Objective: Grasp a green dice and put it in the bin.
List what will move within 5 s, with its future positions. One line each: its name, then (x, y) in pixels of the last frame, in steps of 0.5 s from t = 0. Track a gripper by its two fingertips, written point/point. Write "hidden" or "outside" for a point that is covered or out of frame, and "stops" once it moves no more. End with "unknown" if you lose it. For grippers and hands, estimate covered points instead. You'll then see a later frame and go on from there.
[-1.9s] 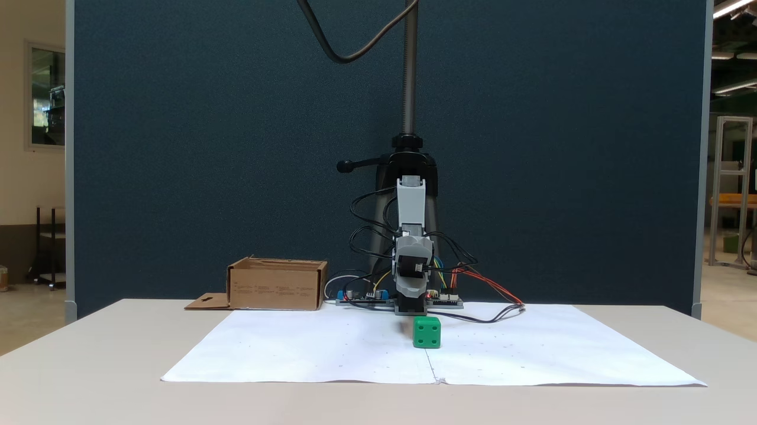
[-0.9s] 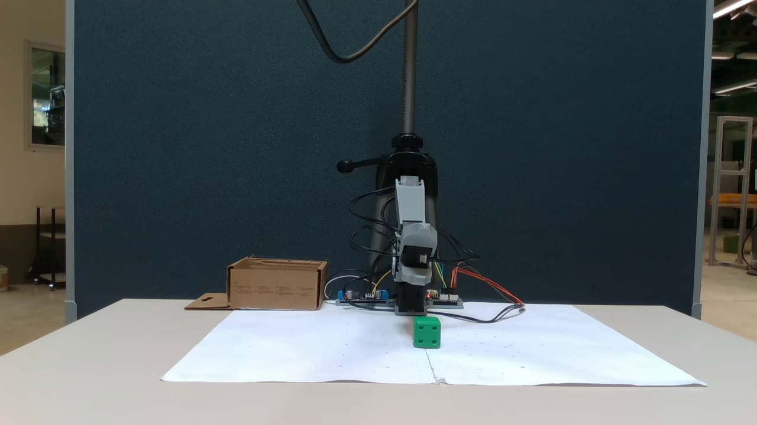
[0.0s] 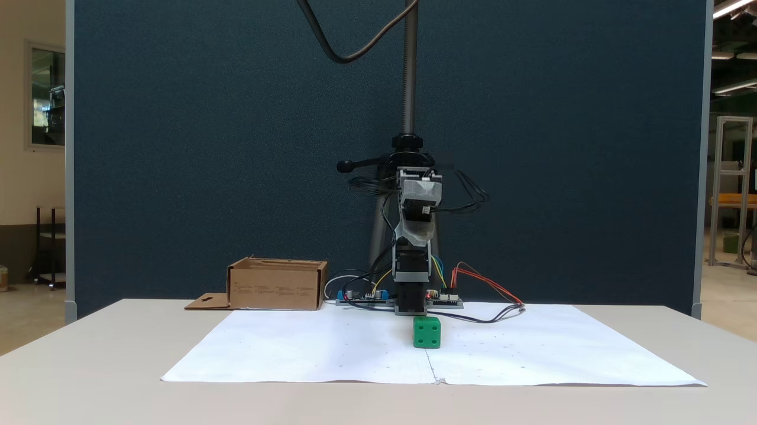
gray robot gripper: (419, 242)/(419, 246) (416, 251)/(416, 254) (414, 261)/(414, 263) (414, 272)/(414, 274) (416, 284)/(416, 286) (418, 298)/(418, 299) (421, 316)/(420, 316) (425, 324)/(423, 325) (427, 342)/(425, 338) stops

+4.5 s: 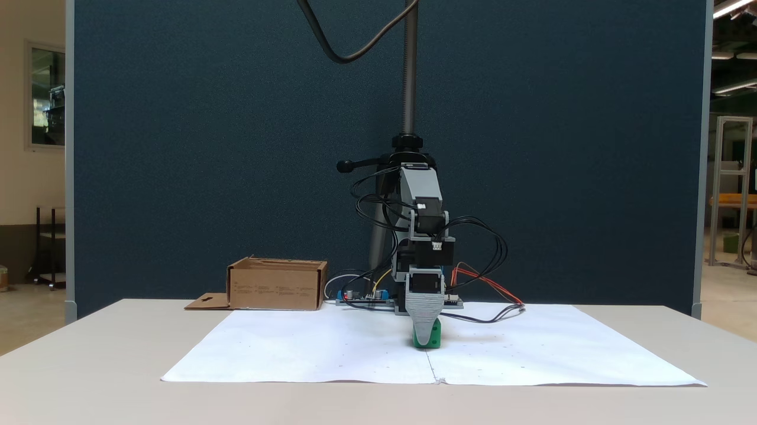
green dice: (427, 332) (426, 332) (426, 326) (400, 273) (339, 254) (292, 237) hidden hidden hidden hidden hidden
gray robot gripper: (423, 345)/(422, 339) (425, 347)/(423, 339) (423, 341)/(422, 334) (393, 286)/(395, 283) (326, 262)/(343, 264) (274, 242)/(302, 247) (270, 244)/(299, 250) (260, 236)/(291, 246) (269, 208)/(298, 231) (319, 195)/(341, 231) (383, 210)/(390, 250)

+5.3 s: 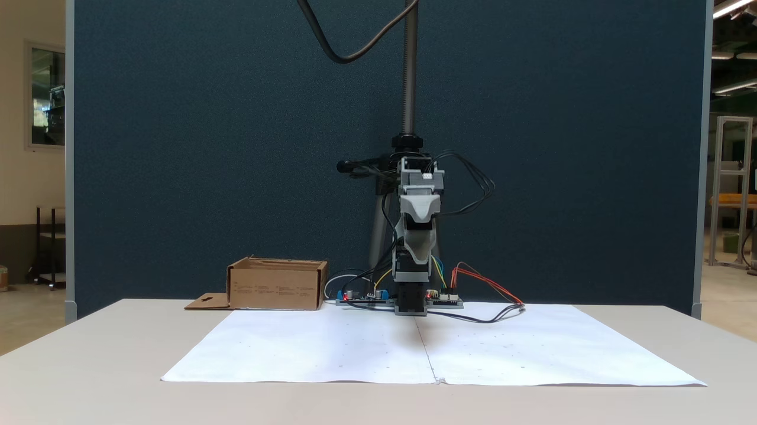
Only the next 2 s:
gray robot gripper: (421, 220)/(420, 261) (416, 226)/(416, 271) (411, 232)/(411, 281) (410, 225)/(410, 277) (410, 216)/(410, 272)

